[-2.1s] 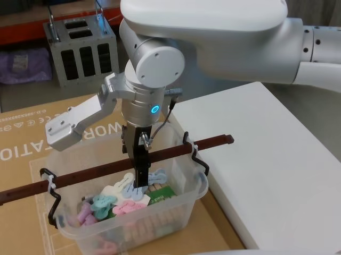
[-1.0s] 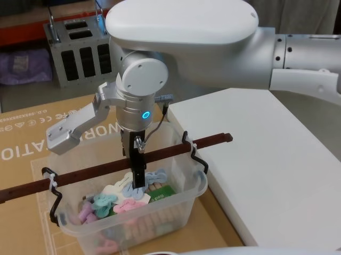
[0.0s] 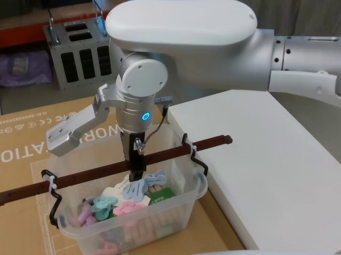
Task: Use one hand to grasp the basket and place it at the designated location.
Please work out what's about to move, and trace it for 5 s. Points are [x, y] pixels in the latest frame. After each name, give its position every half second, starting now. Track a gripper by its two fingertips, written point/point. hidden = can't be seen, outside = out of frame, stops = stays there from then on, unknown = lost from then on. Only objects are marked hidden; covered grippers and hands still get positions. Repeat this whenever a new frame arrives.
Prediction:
clear plastic basket with wooden handle: [127, 187] [125, 186] [124, 181] [124, 171] [127, 162] [132, 152] [140, 140] [154, 127] [178, 109] [212, 85] [218, 90]
black two-finger gripper: [136, 180]/[134, 175] [134, 178]/[132, 173] [132, 171]/[130, 167] [130, 162]/[129, 157] [132, 152]/[133, 148] [137, 143]/[139, 138] [145, 132]/[147, 127] [159, 118]/[162, 114] [181, 100]/[184, 96] [210, 80]/[215, 76] [215, 78]/[220, 74]

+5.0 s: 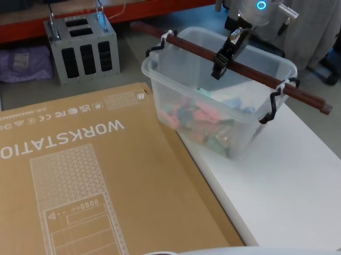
clear plastic basket with wooden handle: [218, 90] [249, 83] [269, 90] [275, 98] [276, 103] [273, 105] [270, 107] [270, 109] [269, 112] stops
black two-finger gripper: [215, 78]/[220, 74] [249, 74]/[254, 70] [269, 78]/[275, 75] [275, 84]/[281, 81] [275, 90]/[281, 87] [271, 93]/[278, 91] [267, 97]/[274, 94] [266, 100]/[272, 97] [266, 105]/[272, 103] [261, 109]/[273, 105] [254, 108]/[279, 99]

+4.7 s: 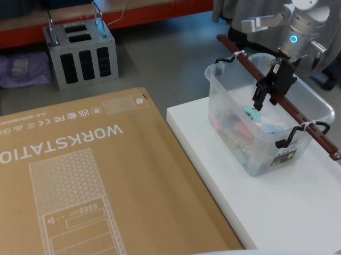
black two-finger gripper: [257, 110]/[274, 104] [252, 107]/[282, 96] [253, 102]/[283, 91] [257, 86]/[285, 78] [258, 80]/[287, 73] [260, 72]/[289, 65] [261, 63]/[290, 57] [262, 58]/[291, 53] stops

